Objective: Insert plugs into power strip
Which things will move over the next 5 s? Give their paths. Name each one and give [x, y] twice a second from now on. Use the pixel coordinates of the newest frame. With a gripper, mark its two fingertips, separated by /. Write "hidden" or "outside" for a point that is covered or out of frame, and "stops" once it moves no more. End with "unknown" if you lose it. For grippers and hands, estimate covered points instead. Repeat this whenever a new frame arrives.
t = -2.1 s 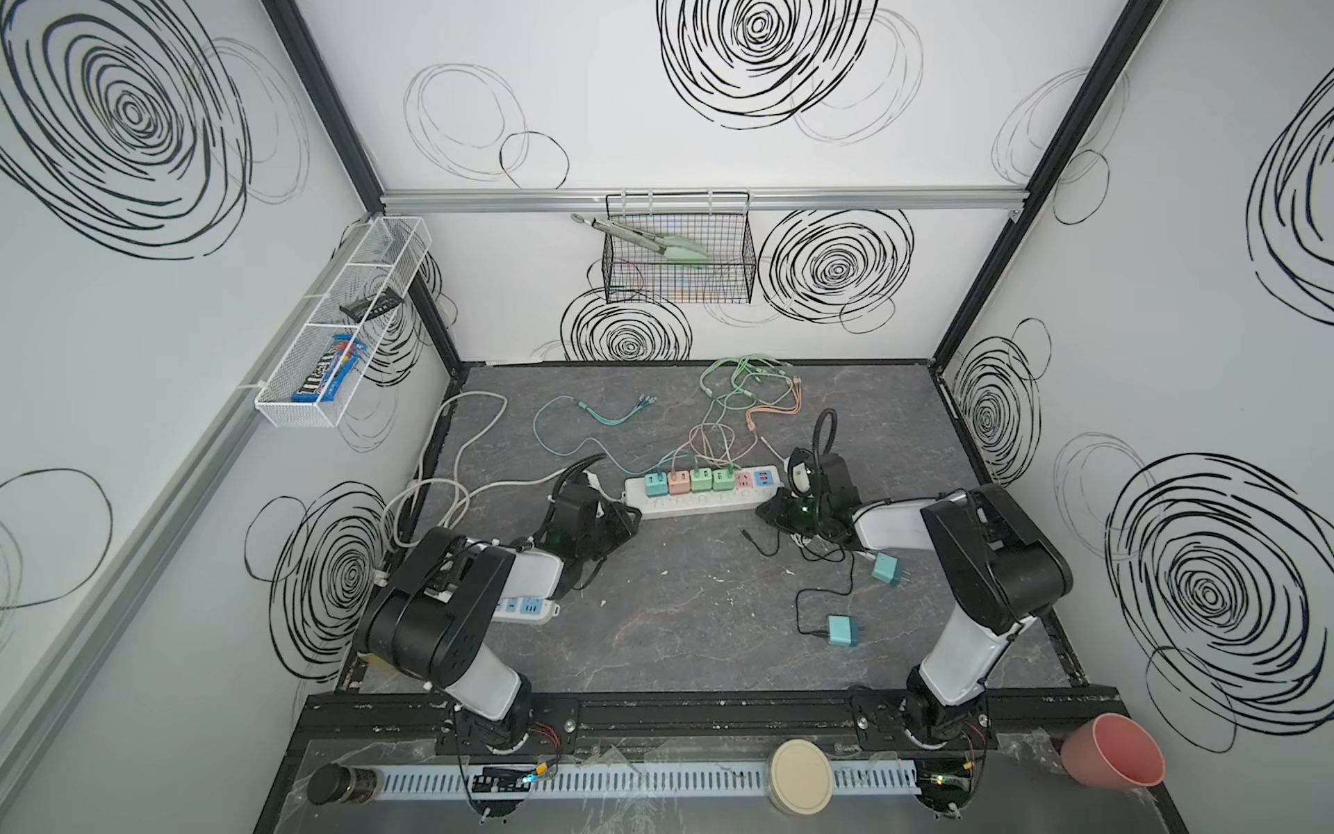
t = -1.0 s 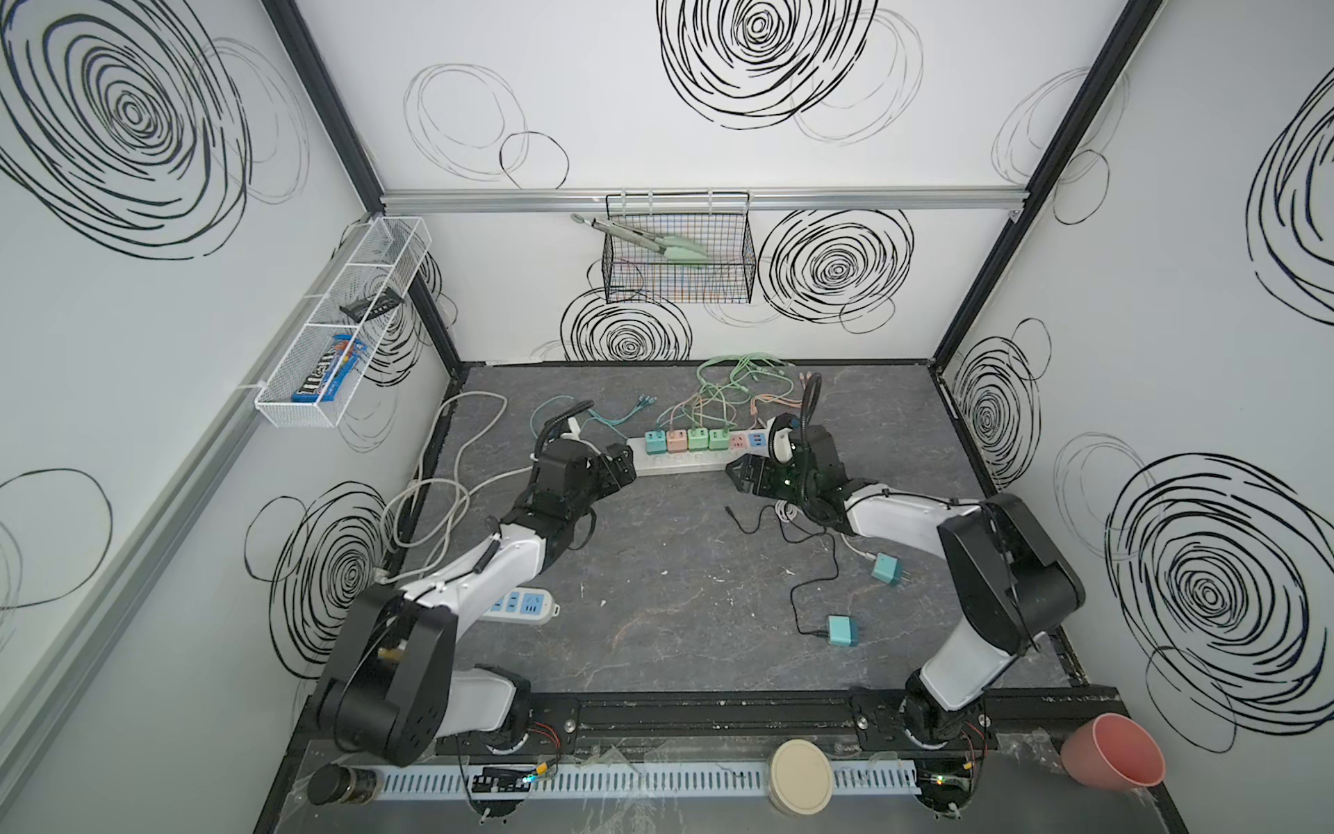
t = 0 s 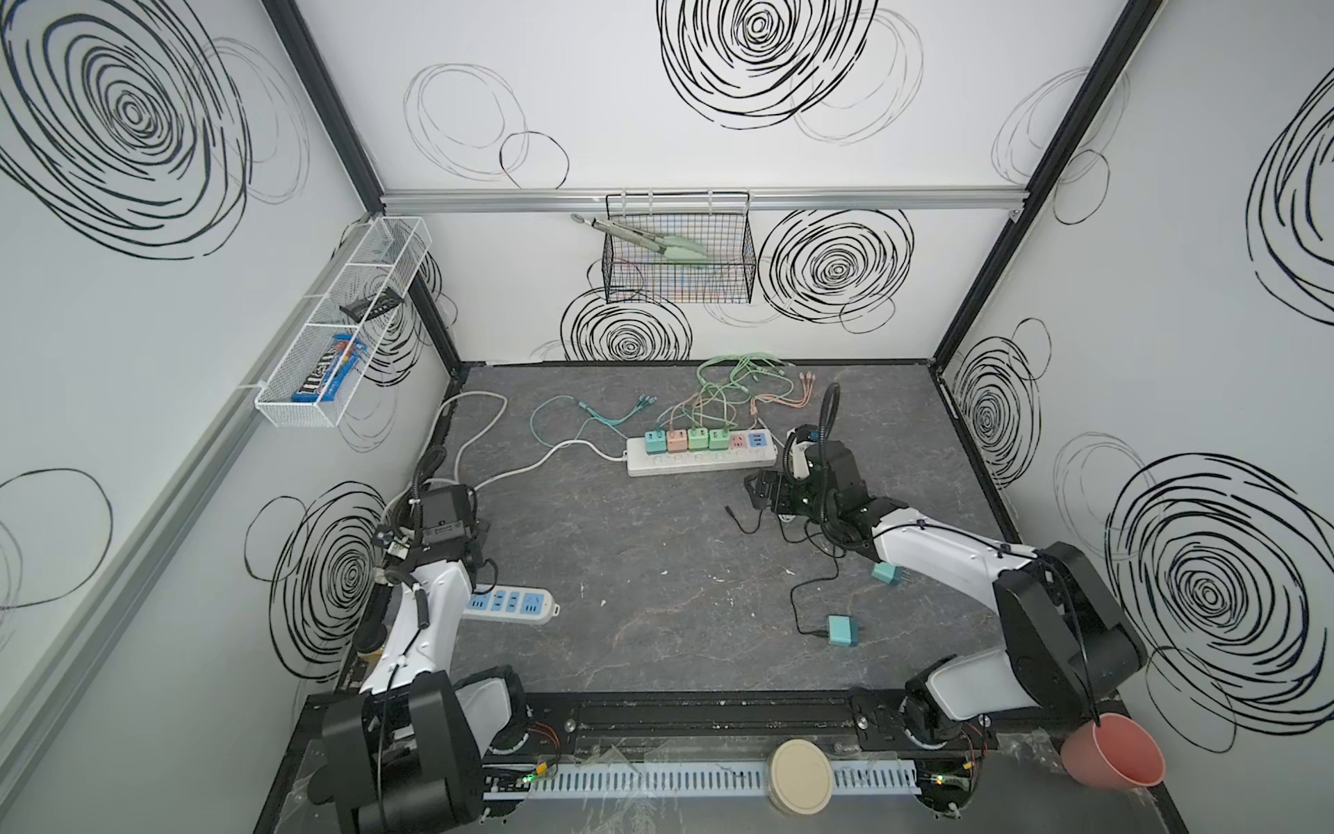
small white power strip with blue sockets: [502, 605] [521, 588] [540, 571] [559, 555] [559, 555] [559, 555] [569, 553] [635, 546] [685, 538] stops
left gripper: [431, 486]/[459, 488] [501, 496]/[518, 507] [570, 507]/[577, 527] [640, 517]/[636, 546] [554, 463]/[565, 490] [494, 496]/[500, 519] [542, 498]/[554, 519] [617, 509]/[620, 531] [672, 502]/[674, 525] [692, 474]/[692, 502] [673, 476]/[673, 510]
right gripper: [750, 502]/[750, 477] [751, 504]/[750, 479] [752, 505]/[750, 480] [753, 507]/[750, 482] [755, 511]/[755, 482] [757, 515]/[757, 488] [761, 519]/[759, 490] [769, 523]/[766, 493] [776, 532]/[770, 502] [802, 545]/[805, 518] [800, 599]/[810, 570]

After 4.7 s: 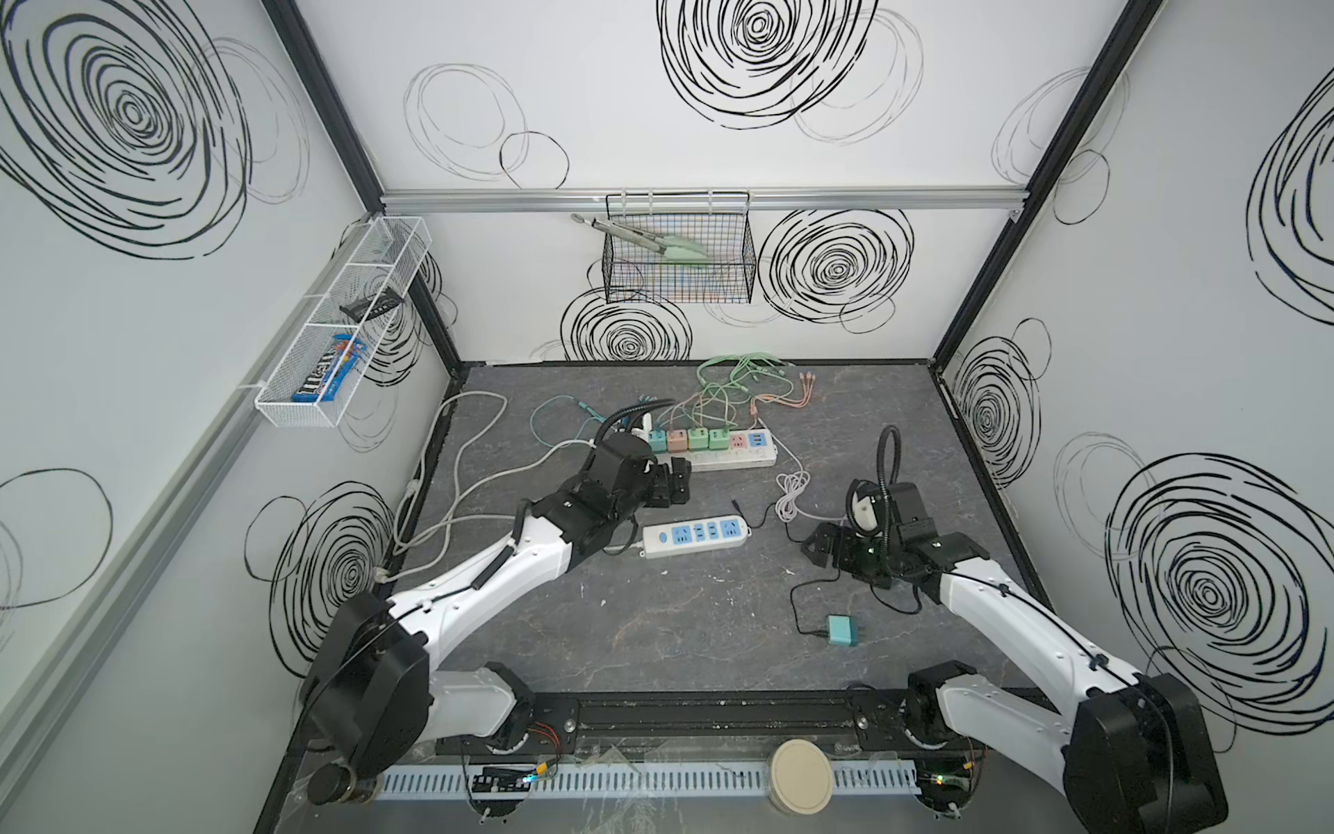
teal plug with black cable: [840, 630] [840, 630] hidden hidden hidden [821, 562] hidden hidden hidden [775, 567] [750, 544]
left gripper: [688, 467]/[688, 498] [663, 482]/[663, 517] [650, 485]/[649, 520] [636, 489]/[634, 523] [638, 489]/[636, 522] [643, 488]/[640, 521] [649, 491]/[644, 524] [655, 494]/[647, 525] [662, 494]/[653, 525] [685, 500]/[674, 533] [705, 507]/[690, 538]
right gripper: [807, 557]/[815, 530] [796, 628]/[807, 596] [774, 594]/[785, 566] [751, 561]/[763, 536] [768, 542]/[780, 517] [789, 538]/[800, 513] [777, 588]/[782, 564] [775, 621]/[769, 593] [781, 628]/[769, 598] [783, 612]/[769, 580] [749, 563]/[759, 535]

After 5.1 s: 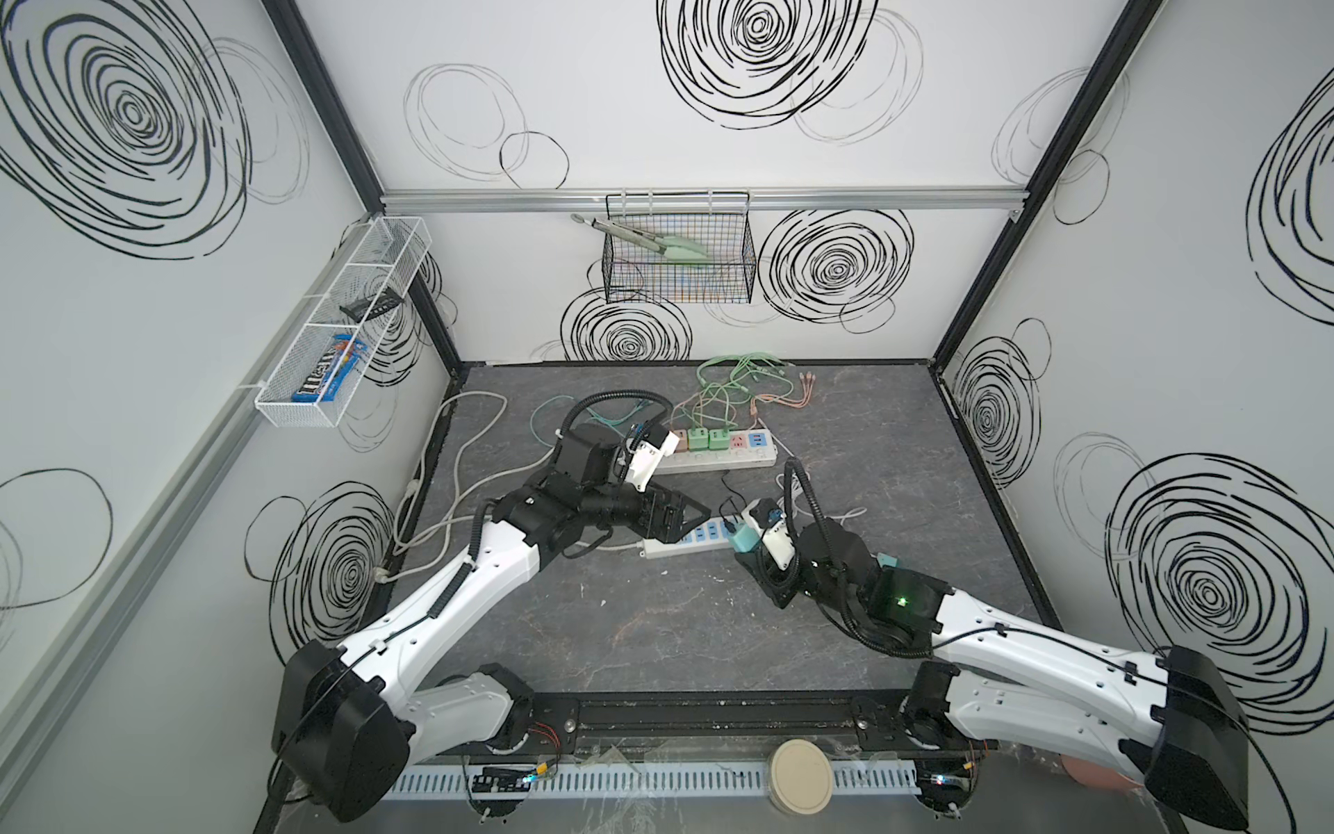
teal plug with black cable: [744, 538] [725, 538] [715, 536] [660, 484] [554, 394] hidden hidden hidden hidden hidden hidden
left gripper: [709, 509]/[692, 538] [717, 524]/[704, 548] [716, 528]/[707, 547] [660, 476]/[653, 495] [553, 397]/[552, 422] [545, 415]/[549, 442] [616, 449]/[609, 476] [656, 487]/[639, 512] [687, 525]/[664, 545] stops
right gripper: [740, 553]/[757, 525] [723, 553]/[736, 529] [712, 556]/[728, 525] [711, 558]/[737, 510] [739, 529]/[760, 490] [763, 542]/[752, 500] [772, 543]/[762, 499] [779, 547]/[771, 503] [788, 547]/[783, 504] [798, 543]/[797, 500] [799, 544]/[799, 500]

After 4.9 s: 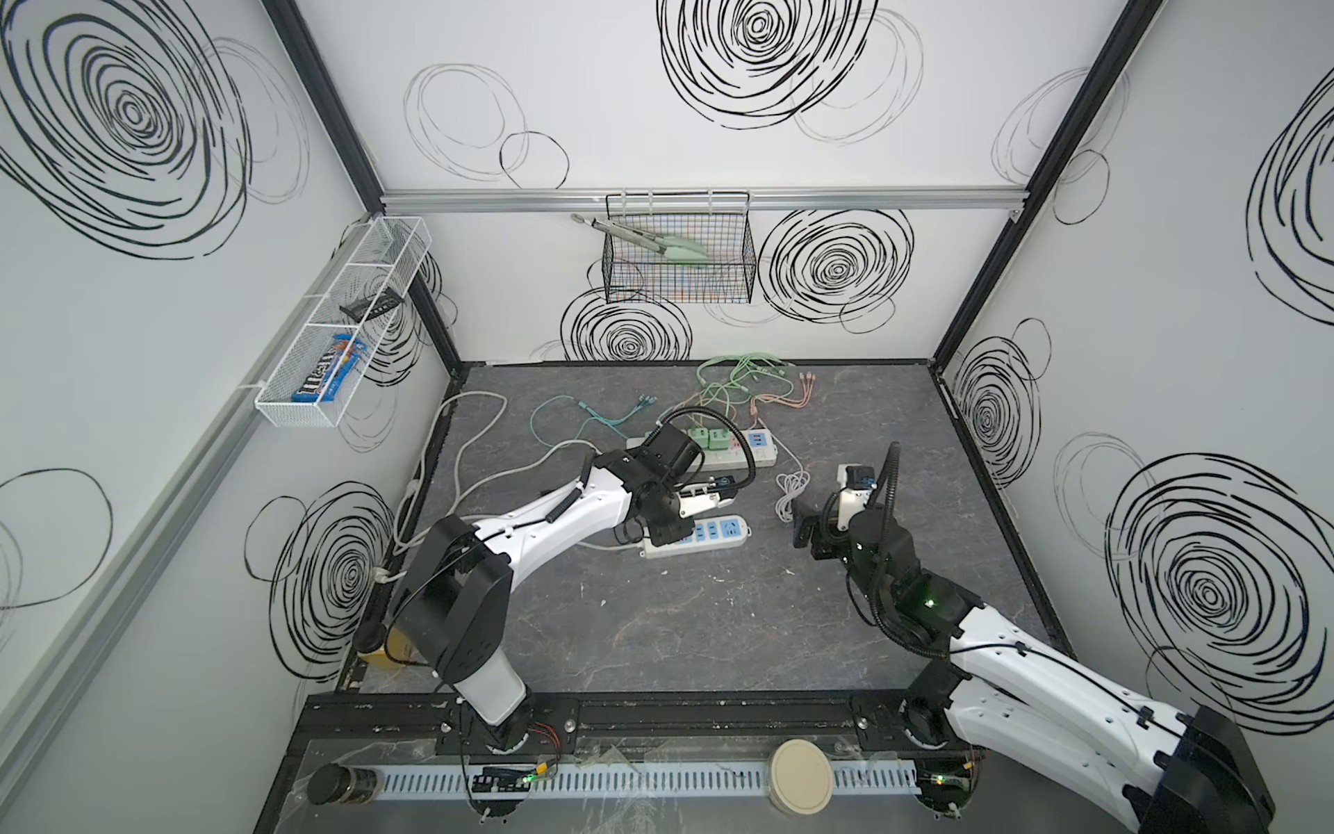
teal plug with white cable: hidden hidden hidden hidden hidden hidden [886, 567] [886, 567] [864, 570] [837, 573] hidden
left gripper: [692, 528]/[667, 544] [696, 532]/[669, 546] [698, 533]/[669, 548] [699, 533]/[670, 546] [702, 533]/[672, 545] [698, 528]/[670, 543] [683, 492]/[661, 527] [664, 465]/[655, 510] [661, 466]/[653, 509] [661, 472]/[651, 512] [668, 476]/[654, 514]
right gripper: [798, 544]/[798, 500] [800, 544]/[800, 500] [802, 544]/[800, 500] [803, 544]/[800, 500] [801, 544]/[800, 500] [810, 541]/[807, 502] [851, 527]/[862, 497] [858, 525]/[872, 500] [838, 540]/[855, 515] [815, 559]/[834, 534] [796, 577]/[814, 552]

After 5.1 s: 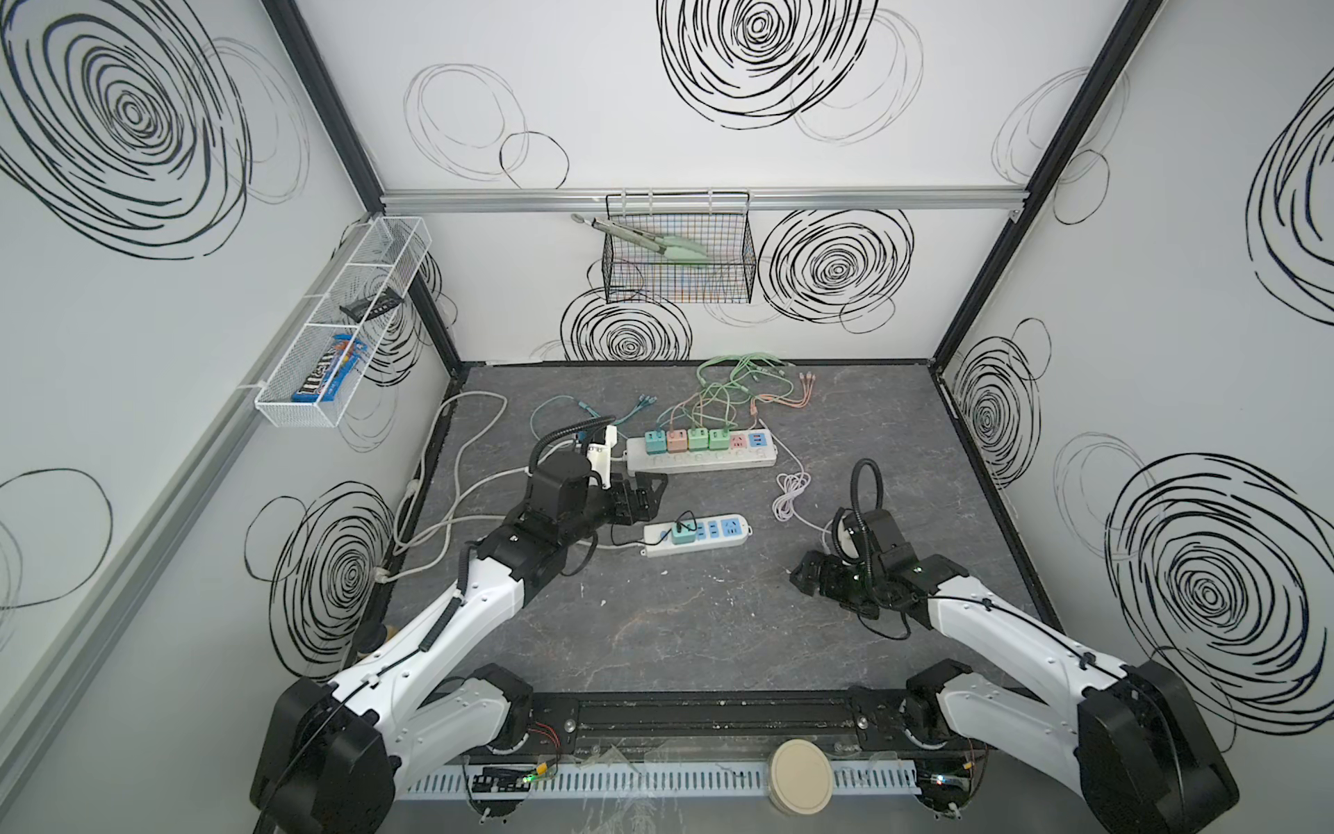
teal plug with white cable: hidden hidden hidden hidden hidden hidden [773, 529] [760, 527] [753, 525] stops
left gripper: [669, 477]/[654, 515] [669, 480]/[654, 517] [669, 484]/[657, 519] [669, 488]/[657, 521] [676, 491]/[664, 525] [711, 508]/[691, 543] [739, 521]/[715, 548] [748, 520]/[728, 546] stops
right gripper: [792, 582]/[809, 557] [803, 582]/[809, 553] [780, 600]/[777, 567] [794, 584]/[794, 550] [796, 587]/[789, 554] [783, 589]/[780, 558] [763, 544]/[785, 521] [754, 541]/[773, 520] [748, 540]/[765, 519] [747, 547]/[768, 519] [764, 543]/[780, 511]

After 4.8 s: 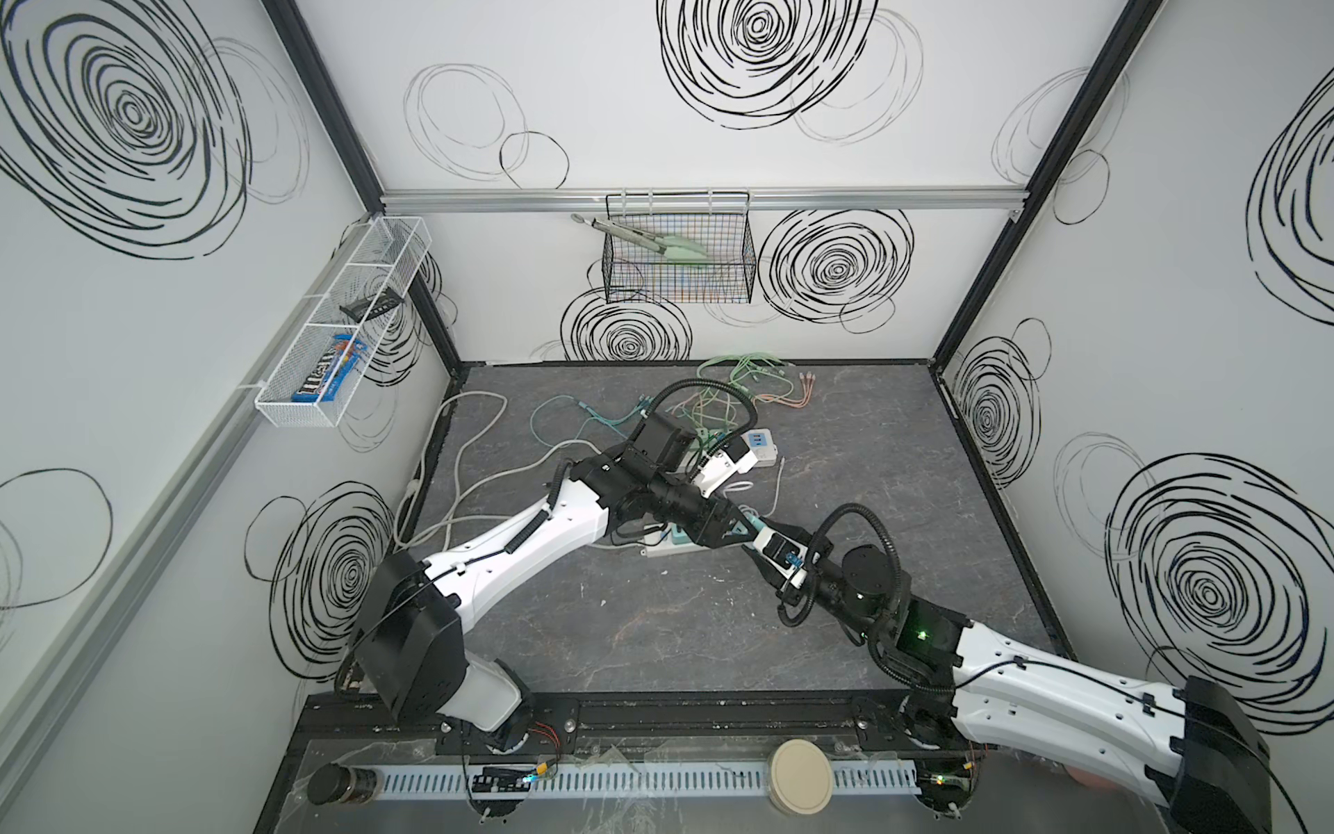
right gripper: [746, 550]/[769, 519] [791, 533]/[797, 499] [823, 521]/[816, 486] [802, 528]/[799, 495] [780, 534]/[783, 504] [769, 534]/[775, 506] [800, 504]/[803, 480] [842, 481]/[844, 459] [923, 486]/[934, 463] [909, 494]/[917, 473] [907, 491]/[919, 469]

